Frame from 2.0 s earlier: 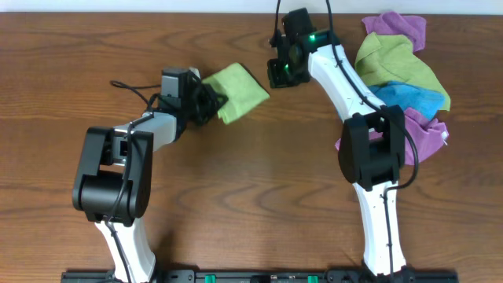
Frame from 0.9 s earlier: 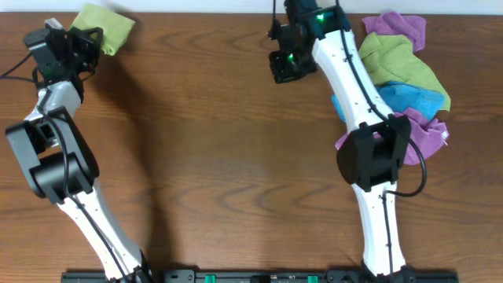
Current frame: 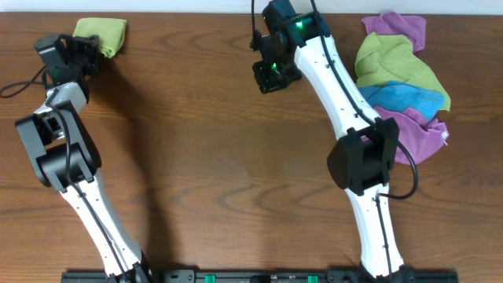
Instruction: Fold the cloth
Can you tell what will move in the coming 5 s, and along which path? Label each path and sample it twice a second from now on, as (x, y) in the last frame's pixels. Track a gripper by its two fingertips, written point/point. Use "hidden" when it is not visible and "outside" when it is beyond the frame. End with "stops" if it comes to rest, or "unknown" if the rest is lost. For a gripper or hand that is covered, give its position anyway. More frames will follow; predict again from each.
robot's left gripper: (95, 40)/(94, 35) (100, 55)/(93, 27) (97, 71)/(89, 42) (70, 78)/(80, 47) (83, 75)/(125, 59) (103, 138)/(153, 135) (107, 150)/(155, 146) stops
robot's right gripper: (263, 90)/(263, 90) (262, 91)/(262, 91) (256, 94)/(256, 94) (256, 77)/(257, 76) (281, 59)/(321, 46) (317, 93)/(366, 72) (337, 178)/(383, 162) (332, 181)/(376, 168) (332, 181)/(376, 168) (358, 184)/(407, 170) (353, 188)/(398, 173)

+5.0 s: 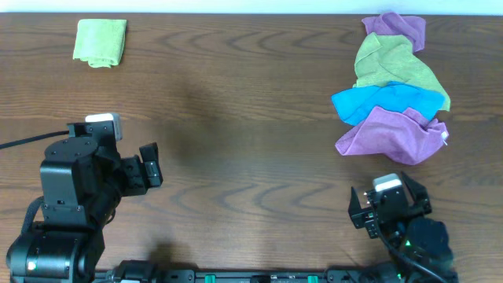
robot's left gripper: (108, 150)/(156, 146) (108, 150)/(156, 146) (108, 150)/(156, 146) (108, 150)/(156, 146) (80, 176)/(133, 171) (81, 174)/(131, 165) (110, 173)/(152, 167) (115, 176)/(156, 171) stops
robot's right gripper: (353, 188)/(398, 173) (347, 193)/(389, 182) stops

